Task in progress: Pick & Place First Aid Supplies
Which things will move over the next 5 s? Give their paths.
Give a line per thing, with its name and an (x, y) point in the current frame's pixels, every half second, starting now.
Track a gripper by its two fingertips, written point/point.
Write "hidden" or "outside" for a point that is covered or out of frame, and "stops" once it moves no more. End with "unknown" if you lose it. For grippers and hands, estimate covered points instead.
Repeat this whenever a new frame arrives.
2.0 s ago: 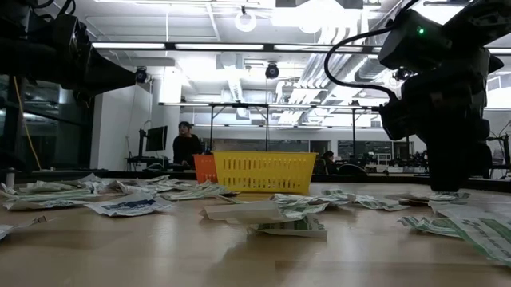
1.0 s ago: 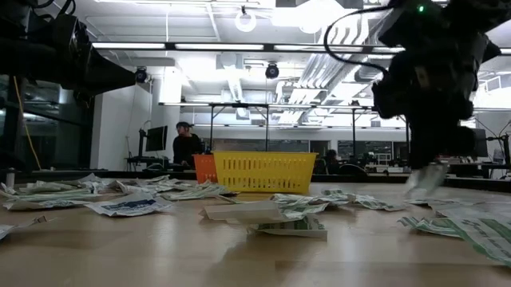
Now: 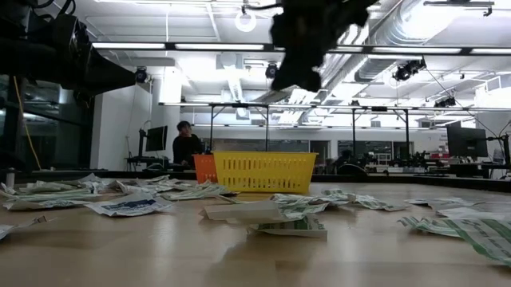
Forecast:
green-printed bandage packet: (270, 99) (235, 118) (232, 147) hidden hidden hidden hidden hidden hidden hidden hidden
robot's right gripper: (272, 88)/(272, 88) (238, 106)/(238, 106) (233, 134)/(233, 134) (234, 150)/(234, 150) (238, 134)/(242, 137) (302, 125)/(303, 129) (405, 146)/(392, 149) (466, 167)/(455, 181) (454, 186)/(453, 202) (451, 190)/(454, 208) (460, 189)/(461, 206)

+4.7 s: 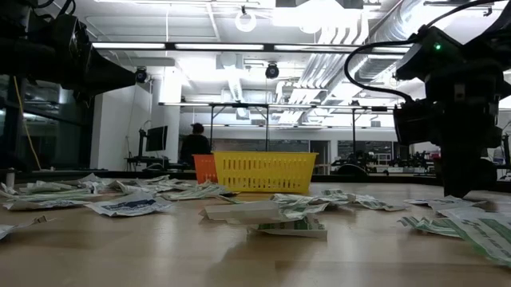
blue-printed gauze packet: (444, 203) (446, 202) (448, 201) (450, 201) (424, 188) (369, 145) (319, 122) (294, 140) hidden hidden hidden
robot's right gripper: (453, 189)/(455, 207) (463, 188)/(464, 205) (455, 199)/(457, 214) (450, 211)/(451, 211) (421, 185)/(421, 185) (387, 132)/(387, 132) (324, 104)/(324, 104) (305, 128)/(305, 128) (297, 149)/(297, 149) (291, 147)/(298, 153) (305, 124)/(312, 132)

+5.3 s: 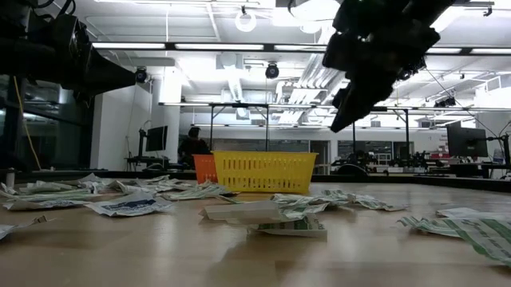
white printed packet: (339, 196) (339, 196) (339, 196) (339, 195) (344, 196) (368, 167) (339, 113) (296, 116) (286, 142) hidden hidden
green-striped bandage packet: (370, 202) (370, 202) (369, 202) (367, 202) (371, 202) (375, 186) (380, 203) stops
robot's right gripper: (335, 124)/(331, 130) (340, 162)/(329, 161) (337, 188)/(325, 185) (339, 198)/(328, 195) (346, 203)/(345, 203) (366, 166)/(366, 166) (337, 112)/(337, 112) (302, 113)/(302, 113) (293, 138)/(293, 138) (289, 150)/(289, 150) (286, 151)/(289, 151)

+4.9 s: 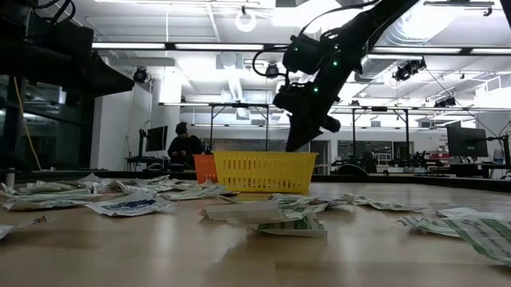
green-striped bandage packet: (380, 203) (380, 203) (380, 203) (380, 203) (380, 203) (370, 201) (368, 198) (348, 178) (285, 114) (248, 117) (233, 141)
robot's right gripper: (288, 151)/(289, 151) (281, 130)/(286, 136) (318, 115)/(314, 122) (355, 126)/(342, 132) (366, 168)/(349, 168) (363, 205)/(349, 203) (359, 212)/(354, 211) (345, 175)/(345, 175) (283, 96)/(283, 96) (248, 100)/(248, 100) (234, 134)/(234, 134)

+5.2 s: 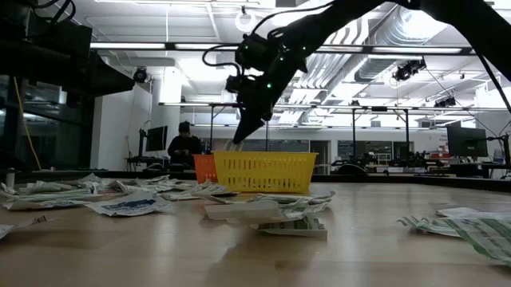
white gauze packet: (466, 213) (466, 213) (466, 213) (466, 213) (466, 213) (466, 213) (463, 211) (454, 208) (412, 190) (328, 138) (257, 111)
robot's right gripper: (235, 140)/(235, 140) (235, 150)/(235, 150) (242, 140)/(243, 140) (296, 127)/(295, 129) (371, 133)/(365, 138) (421, 138)/(410, 149) (465, 202)/(446, 206) (449, 228)/(441, 227) (426, 212)/(426, 212) (314, 104)/(314, 104) (259, 94)/(259, 94)

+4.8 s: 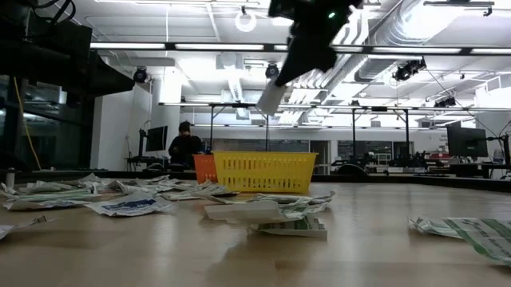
white gauze packet: (271, 96) (236, 132) (239, 148) hidden hidden hidden hidden hidden hidden hidden hidden
robot's right gripper: (278, 85)/(278, 85) (242, 115)/(242, 115) (239, 136)/(239, 133) (234, 137)/(235, 128) (228, 111)/(231, 103) (246, 94)/(247, 100) (342, 87)/(335, 98) (477, 60)/(443, 93) outside/(492, 176) outside/(484, 221) outside/(486, 225)

